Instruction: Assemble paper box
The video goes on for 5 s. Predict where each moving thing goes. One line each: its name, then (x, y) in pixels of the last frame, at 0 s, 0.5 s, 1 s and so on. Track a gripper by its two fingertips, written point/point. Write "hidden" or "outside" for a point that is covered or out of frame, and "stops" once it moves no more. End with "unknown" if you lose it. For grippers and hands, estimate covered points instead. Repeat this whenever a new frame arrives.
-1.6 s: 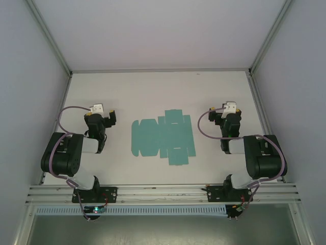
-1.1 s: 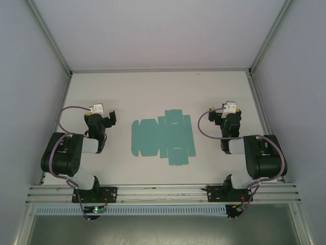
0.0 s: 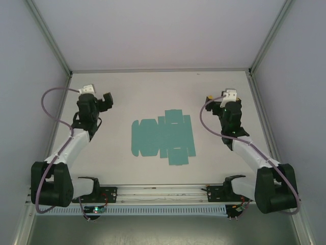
teal paper box blank: (163, 137) (162, 136) (162, 135) (163, 133) (168, 129) (170, 129) (167, 127) (164, 112) (162, 98) (160, 95) (159, 94)
robot's left gripper: (88, 99)/(106, 94) (119, 125)/(134, 120) (129, 136)/(142, 130) (131, 136)/(143, 129) (142, 120)/(150, 115) (149, 122)/(159, 119) (146, 126)/(149, 126) (147, 111)/(148, 111) (135, 111)/(136, 112) (135, 111)/(136, 111) (133, 107)/(133, 108)
robot's right gripper: (212, 96)/(231, 97) (187, 121)/(194, 122) (185, 128)/(190, 129) (185, 127)/(189, 128) (188, 124)/(191, 125) (184, 124)/(187, 125) (183, 123)/(187, 124) (194, 110)/(209, 113) (198, 109)/(205, 106) (198, 103)/(199, 101) (194, 104)/(194, 104)

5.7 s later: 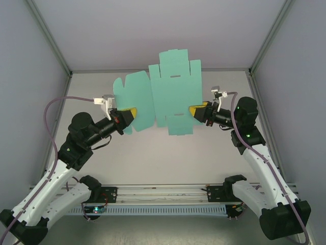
teal paper box blank: (160, 95) (157, 95) (153, 96) (159, 108) (165, 123) (165, 126) (165, 126) (165, 126) (165, 127) (163, 128) (161, 127)
robot's left gripper: (134, 108)/(134, 108) (132, 109)/(132, 109) (133, 109)/(133, 109) (123, 130)/(133, 128) (115, 129)/(132, 125) (142, 99)/(157, 96) (145, 101)/(159, 100) (142, 92)/(156, 90) (150, 107)/(161, 104) (156, 106)/(160, 104) (155, 101)/(160, 99)
robot's right gripper: (190, 108)/(191, 106) (191, 106)/(192, 105) (188, 99)/(188, 99) (187, 101)/(187, 100) (181, 108)/(181, 108) (176, 106)/(176, 106) (176, 107)/(176, 107) stops

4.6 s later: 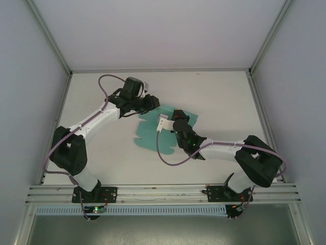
teal paper box blank: (162, 128) (161, 127) (159, 124) (157, 128) (157, 130) (156, 128) (154, 126) (154, 127) (155, 128) (157, 129) (154, 130)
robot's left gripper: (156, 106)/(159, 104) (152, 103)/(160, 99) (120, 110)/(134, 108) (137, 117)/(145, 119) (142, 119)/(146, 121) (139, 122)/(144, 124) (138, 118)/(141, 120) (140, 116)/(141, 117) (143, 118)/(144, 118) (146, 119)/(147, 120) (133, 117)/(141, 121)
robot's right gripper: (175, 110)/(175, 110) (175, 109)/(175, 109) (183, 109)/(183, 109) (179, 113)/(179, 113) (179, 113)/(179, 113) (180, 112)/(180, 112) (179, 113)/(179, 113) (179, 114)/(179, 114) stops

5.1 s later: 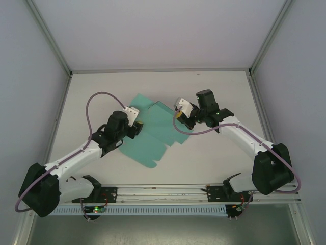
teal paper box blank: (153, 130) (152, 132) (153, 132) (152, 134) (153, 136) (158, 135) (160, 131) (160, 130) (160, 130) (160, 132) (158, 137)
robot's left gripper: (132, 117)/(140, 122) (138, 123)/(144, 126) (141, 120)/(143, 121) (142, 123)/(144, 123) (142, 127)/(144, 127) (134, 128)/(143, 129) (142, 138)/(145, 138) (146, 135)/(146, 135) (145, 136)/(145, 136) (143, 144)/(144, 144) (123, 136)/(133, 132)
robot's right gripper: (177, 116)/(177, 116) (176, 118)/(176, 118) (176, 118)/(176, 118) (170, 125)/(170, 124) (168, 125)/(168, 125) (176, 115)/(176, 115) (171, 113)/(171, 113) (167, 124)/(167, 124) (169, 115)/(169, 115) (171, 115)/(171, 115) (168, 120)/(168, 120)

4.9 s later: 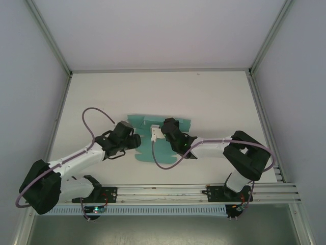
robot's left gripper: (129, 141)/(138, 139) (128, 130)/(130, 129) (135, 129)/(135, 129) (148, 127)/(148, 127) (150, 128)/(150, 128) (119, 113)/(135, 116) (134, 113)/(142, 121) (136, 117)/(138, 119) (141, 121)/(141, 121) (149, 126)/(149, 126) (147, 129)/(151, 131)

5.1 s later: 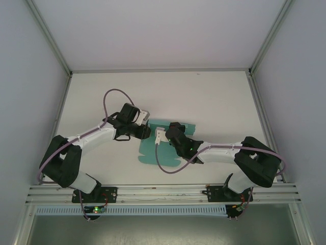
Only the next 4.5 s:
robot's left gripper: (145, 130)/(150, 132) (117, 119)/(135, 119) (120, 124)/(133, 123) (134, 134)/(145, 135) (138, 136)/(148, 139) (143, 133)/(151, 136) (145, 131)/(152, 134) (146, 130)/(153, 133) (145, 129)/(154, 132) (140, 127)/(150, 130)
robot's right gripper: (172, 124)/(172, 124) (172, 124)/(172, 124) (172, 124)/(172, 124) (172, 124)/(172, 124) (171, 128)/(171, 128) (173, 132)/(173, 132) (176, 128)/(176, 128) (174, 130)/(174, 128) (175, 131)/(175, 130) (177, 131)/(177, 131)

